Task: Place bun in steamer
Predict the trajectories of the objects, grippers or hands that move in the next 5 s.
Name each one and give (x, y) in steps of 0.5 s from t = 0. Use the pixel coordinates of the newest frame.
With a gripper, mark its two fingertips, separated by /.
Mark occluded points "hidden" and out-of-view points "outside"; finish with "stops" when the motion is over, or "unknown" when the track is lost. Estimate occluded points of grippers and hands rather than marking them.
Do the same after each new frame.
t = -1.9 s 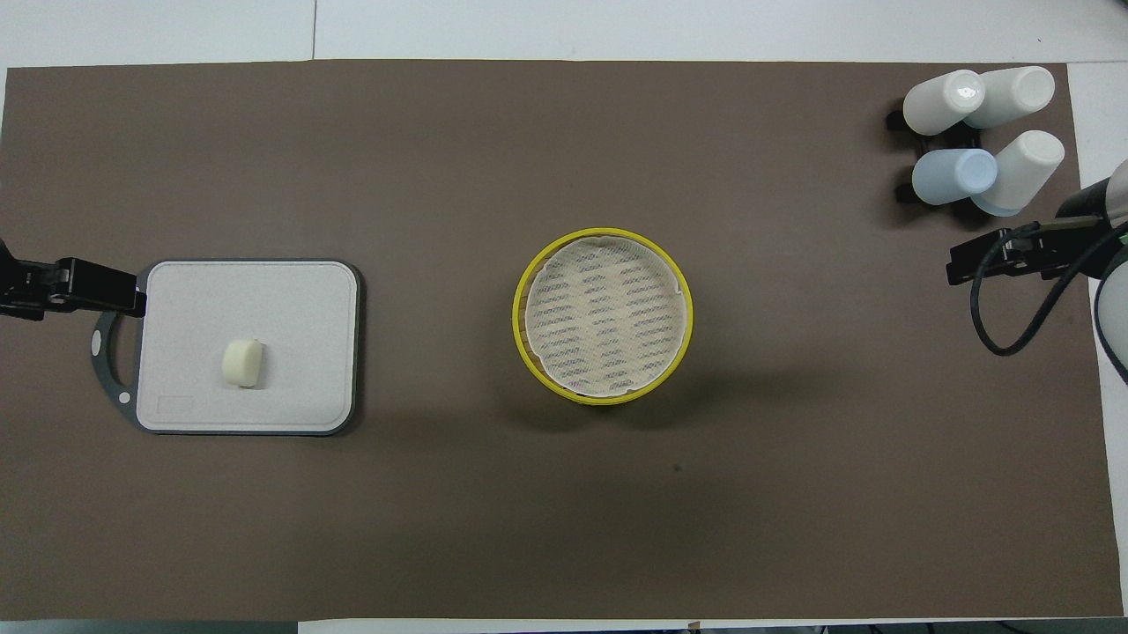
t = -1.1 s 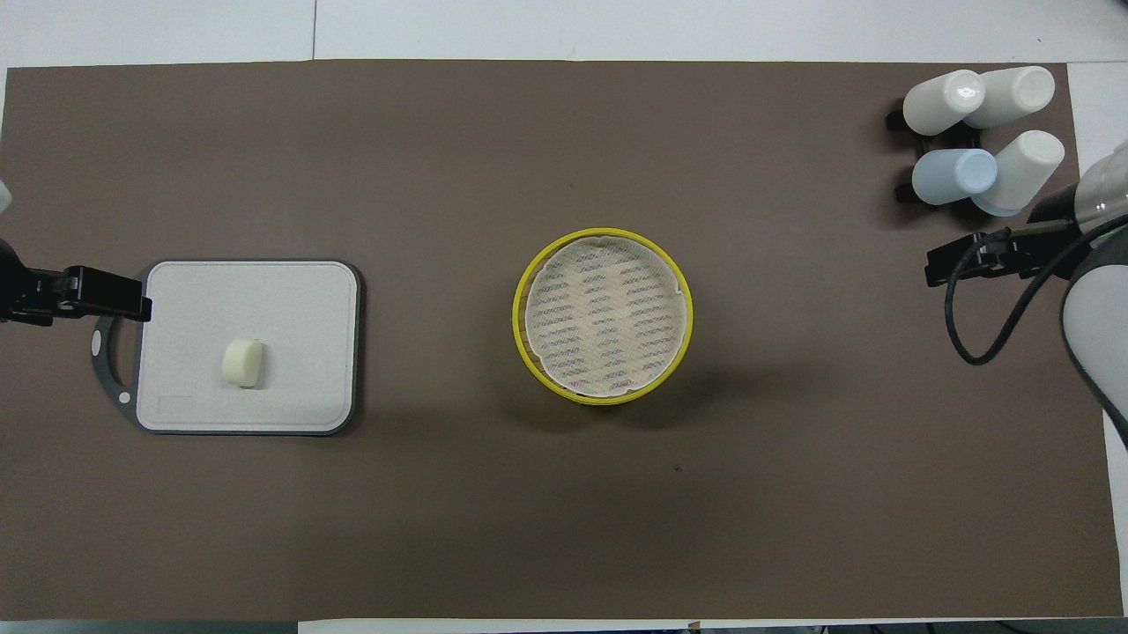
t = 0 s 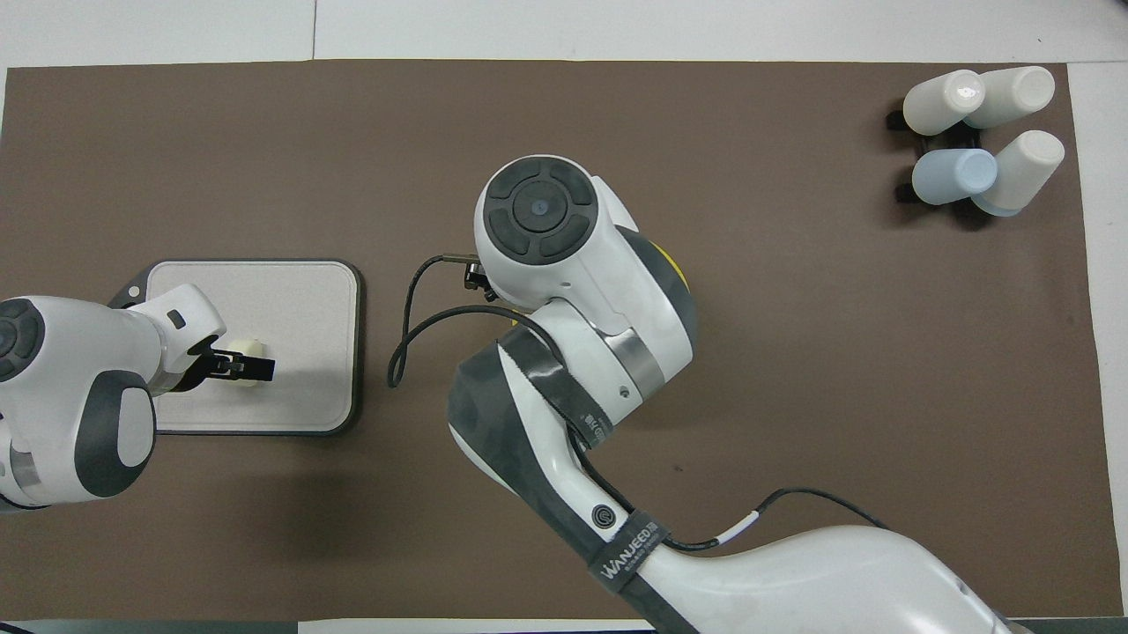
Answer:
small white bun: (243, 363) (243, 363) (245, 361) (214, 339) (205, 305) (376, 300) hidden hidden hidden (590, 333) hidden
yellow-rimmed woven steamer lid: (603, 315) (603, 315) (603, 315) (603, 314) (687, 250) hidden (932, 164) (926, 170) (917, 178) (872, 197) hidden
robot's left gripper: (264, 367)/(202, 360) (267, 363)/(212, 354) (252, 362)/(236, 359) (228, 338)/(210, 336) (211, 301)/(191, 302) (386, 290)/(365, 294) (566, 320)/(547, 324) (599, 330)/(581, 335) (618, 327)/(566, 340) (543, 292)/(474, 315) (327, 262)/(250, 286)
robot's right gripper: (573, 299)/(501, 288) (536, 310)/(466, 303) (543, 324)/(478, 319) (525, 320)/(512, 319) (582, 268)/(576, 269) (749, 185)/(742, 186) (847, 172)/(841, 173) (842, 181)/(836, 182) (837, 188)/(831, 189) (781, 196)/(775, 196) (591, 253)/(585, 252)

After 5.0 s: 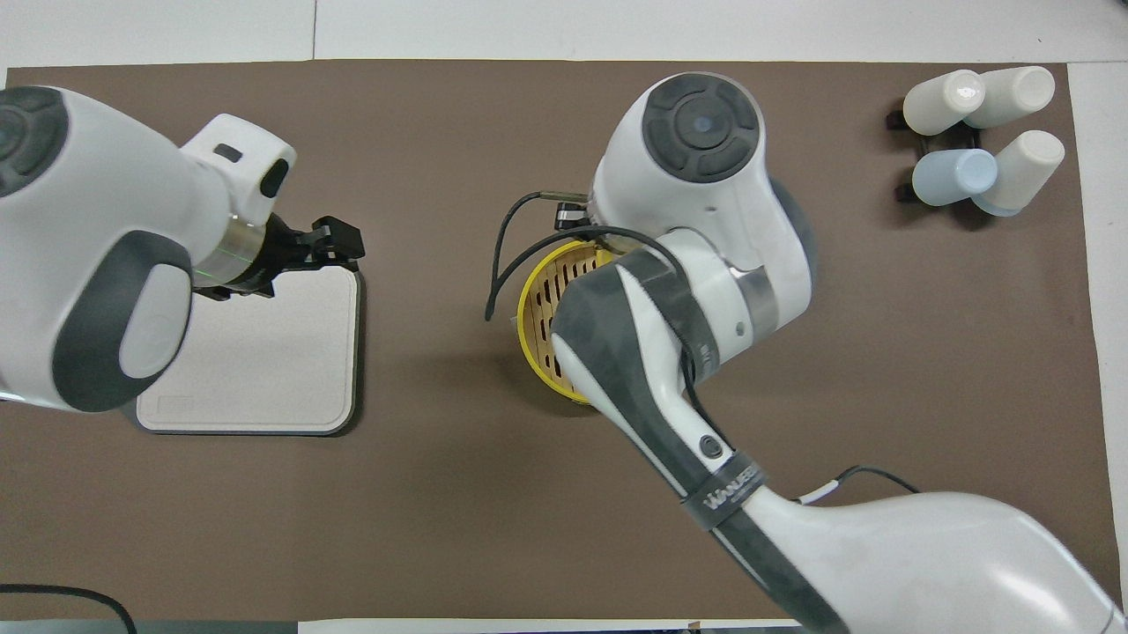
robot's left gripper: (348, 261)/(272, 285) (192, 304)/(107, 315) (168, 336)/(76, 340) (159, 322)/(70, 324) (148, 317)/(57, 319) stops
robot's right gripper: (606, 244)/(600, 243) (519, 298)/(513, 297) (514, 294)/(509, 293) (519, 298)/(514, 297) (524, 303)/(518, 302) (535, 307)/(514, 303) (668, 234)/(591, 233) (861, 204)/(776, 222) (977, 244)/(893, 253) (1000, 259)/(916, 260) (1013, 260)/(929, 260)

